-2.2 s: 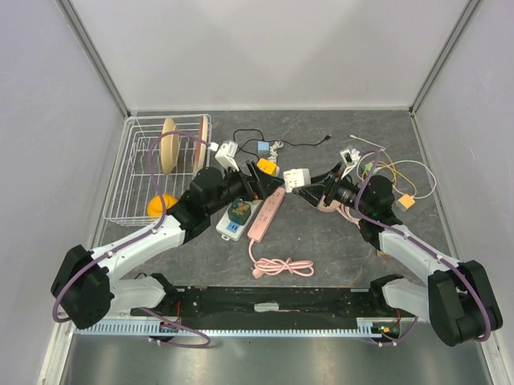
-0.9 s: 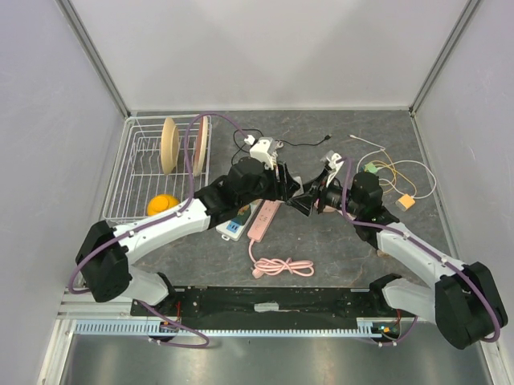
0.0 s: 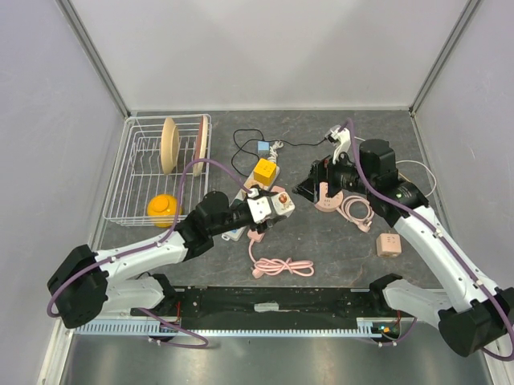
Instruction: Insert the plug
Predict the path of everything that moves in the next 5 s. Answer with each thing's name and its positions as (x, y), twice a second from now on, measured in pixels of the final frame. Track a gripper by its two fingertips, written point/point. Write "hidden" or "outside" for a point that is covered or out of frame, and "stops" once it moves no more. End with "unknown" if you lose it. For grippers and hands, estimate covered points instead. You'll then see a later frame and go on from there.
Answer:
white cube adapter: (283, 205) (287, 207) (290, 208) (291, 208) (306, 206) (322, 203) (322, 204) (325, 204) (327, 202) (330, 196) hidden
long pink power strip: (267, 214) (267, 214) (267, 214) (267, 214) (267, 214) (267, 214) (267, 214) (268, 215) (275, 216) (276, 212) (295, 194)
robot's left gripper: (279, 196)/(286, 215) (285, 198)/(291, 218) (288, 198)/(293, 218) (289, 197)/(294, 217) (268, 192)/(282, 218) (252, 217)/(275, 230) (254, 221)/(278, 232) (256, 225)/(279, 235) (263, 227)/(284, 236) (261, 224)/(271, 232) (274, 196)/(278, 208)
robot's right gripper: (294, 189)/(312, 176) (288, 200)/(307, 189) (276, 206)/(298, 199) (280, 206)/(295, 201) (300, 192)/(317, 190) (311, 196)/(328, 195) (314, 196)/(331, 196) (318, 196)/(335, 196) (319, 195)/(337, 195) (323, 193)/(340, 191) (331, 187)/(349, 185)

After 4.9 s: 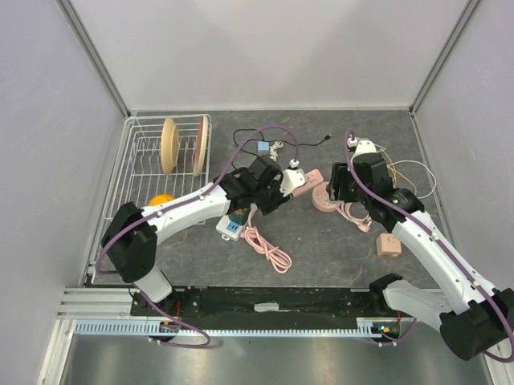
white cube adapter: hidden hidden hidden (324, 205) (319, 208) (309, 214) (298, 220) (292, 228) stops
long pink power strip: (294, 188) (306, 236) (304, 244) (304, 242) (304, 242) (301, 241) (298, 240) stops
robot's left gripper: (271, 195)/(277, 207) (285, 230)/(285, 243) (287, 232)/(286, 255) (284, 224)/(295, 244) (256, 250)/(269, 259) (248, 248)/(253, 252) (245, 219)/(258, 232) (235, 207)/(254, 220) (219, 206)/(242, 216) (215, 210)/(240, 220) (215, 210)/(240, 220)
robot's right gripper: (330, 187)/(348, 186) (333, 186)/(352, 184) (327, 193)/(344, 189) (317, 201)/(333, 194) (312, 206)/(326, 199) (305, 212)/(318, 204) (293, 221)/(302, 209) (284, 230)/(290, 217) stops

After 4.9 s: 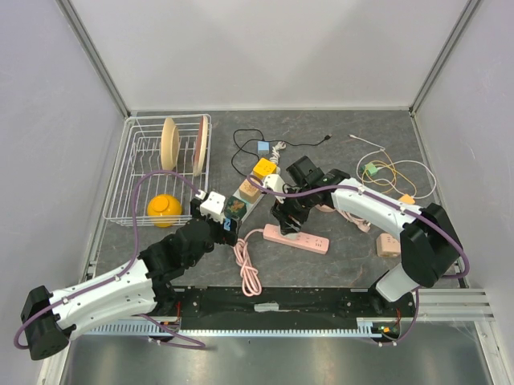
robot's left gripper: (215, 210)/(240, 220) (218, 213)/(242, 224) (221, 215)/(244, 226) (224, 213)/(248, 224) (223, 207)/(247, 218) (221, 202)/(247, 211) (224, 202)/(249, 212) (220, 204)/(246, 212) (211, 206)/(237, 209) stops
robot's right gripper: (283, 232)/(288, 218) (282, 235)/(287, 221) (282, 236)/(286, 222) (281, 239)/(284, 223) (281, 241)/(284, 225) (281, 240)/(285, 224) (293, 249)/(297, 227) (288, 237)/(293, 214) (288, 240)/(292, 218) (289, 238)/(292, 223) (289, 241)/(292, 225)

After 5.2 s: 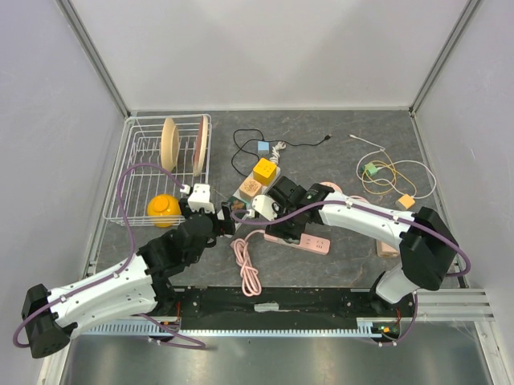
robot's left gripper: (207, 208)/(233, 210) (207, 208)/(233, 210) (209, 200)/(236, 204) (222, 188)/(249, 193) (225, 188)/(252, 195) (222, 178)/(248, 183) (235, 156)/(260, 160) (245, 151)/(270, 153) (251, 152)/(271, 152) (251, 149)/(268, 148) (254, 144)/(270, 141)
robot's right gripper: (289, 242)/(292, 226) (286, 239)/(291, 221) (287, 171)/(308, 153) (343, 168)/(368, 173) (350, 185)/(373, 194) (329, 178)/(351, 183) (317, 175)/(338, 179) (320, 174)/(342, 179) (325, 177)/(348, 182) (327, 184)/(350, 188) (328, 184)/(351, 187)

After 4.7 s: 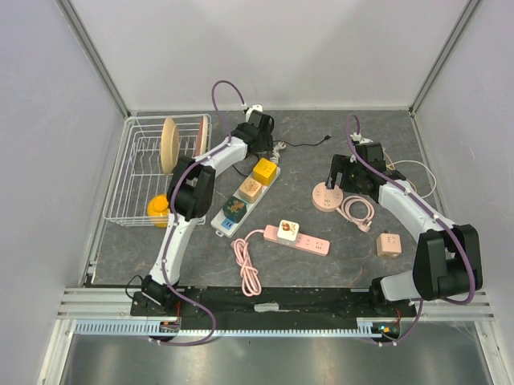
blue charger with black cable: hidden (263, 148) (263, 148) hidden hidden hidden hidden hidden hidden hidden (305, 185)
robot's left gripper: (251, 147)/(267, 146) (257, 146)/(272, 144) (260, 145)/(269, 144) (270, 100)/(280, 102) (279, 143)/(288, 148) (298, 163)/(304, 171) (305, 163)/(311, 172) (307, 164)/(313, 173) (308, 168)/(313, 177) (301, 160)/(311, 177) (285, 146)/(299, 159)
robot's right gripper: (328, 184)/(351, 187) (328, 184)/(351, 187) (329, 183)/(352, 187) (326, 168)/(349, 172) (321, 160)/(343, 164) (315, 160)/(330, 165) (309, 166)/(318, 172) (305, 166)/(311, 171) (304, 170)/(308, 174) (304, 177)/(308, 179) (306, 181)/(310, 183)

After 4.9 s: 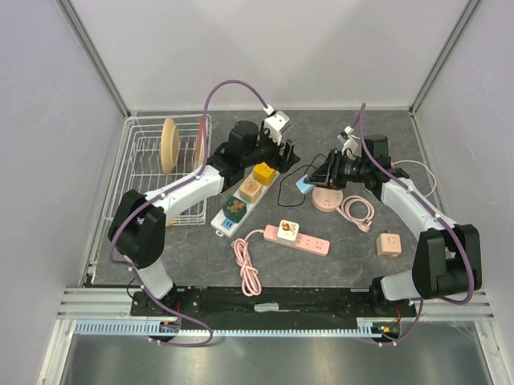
blue charger with black cable: (304, 185) (307, 187) (308, 187) (308, 186) (306, 187) (296, 189) (298, 184) (299, 179) (303, 181) (311, 197) (318, 213)
robot's left gripper: (285, 146)/(300, 159) (298, 185)/(307, 203) (302, 179)/(310, 194) (303, 174)/(313, 191) (302, 181)/(308, 191) (293, 182)/(298, 192) (292, 161)/(298, 170) (295, 166)/(301, 177) (301, 171)/(306, 183) (288, 173)/(298, 194) (269, 209)/(284, 224)
robot's right gripper: (306, 181)/(310, 183) (307, 180)/(311, 183) (309, 179)/(313, 181) (307, 180)/(311, 182) (308, 173)/(314, 177) (324, 152)/(335, 154) (324, 139)/(338, 142) (301, 171)/(311, 175) (296, 172)/(301, 175) (305, 178)/(309, 179) (317, 210)/(322, 208)

